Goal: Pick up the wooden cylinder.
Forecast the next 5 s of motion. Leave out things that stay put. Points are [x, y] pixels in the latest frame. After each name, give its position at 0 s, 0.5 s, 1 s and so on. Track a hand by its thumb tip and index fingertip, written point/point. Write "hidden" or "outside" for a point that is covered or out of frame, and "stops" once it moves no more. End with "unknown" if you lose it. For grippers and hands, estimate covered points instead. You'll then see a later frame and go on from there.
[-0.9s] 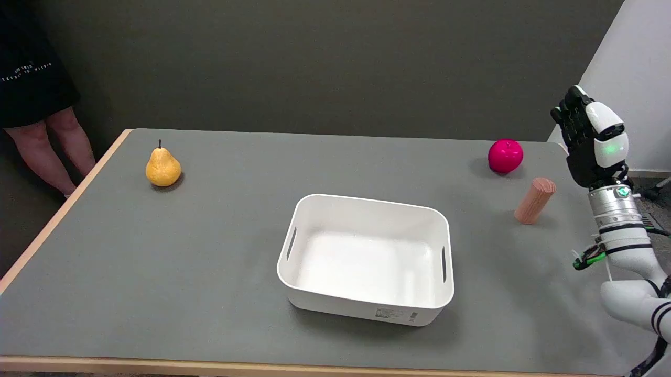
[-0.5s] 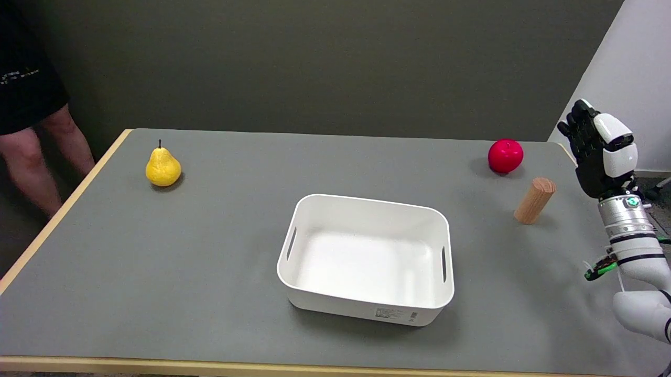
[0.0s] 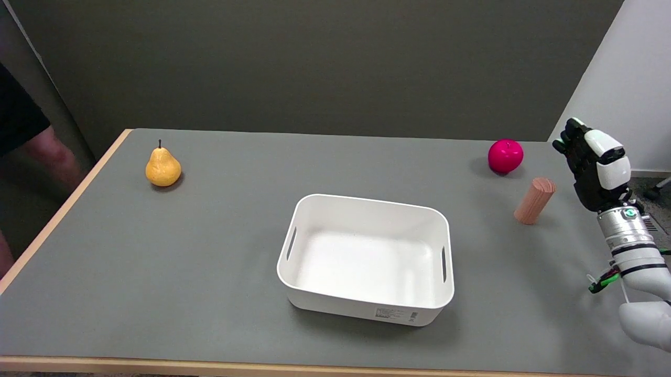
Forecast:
five-fingered robot hand: [575, 119]/[568, 124] [561, 135]/[556, 139] [549, 150]/[543, 154] [542, 157]/[535, 160] [534, 167]/[528, 163] [523, 183]/[528, 161] [524, 181]/[529, 159] [521, 183]/[522, 164] [518, 185]/[517, 170] [515, 189]/[518, 176] [514, 190]/[517, 181]

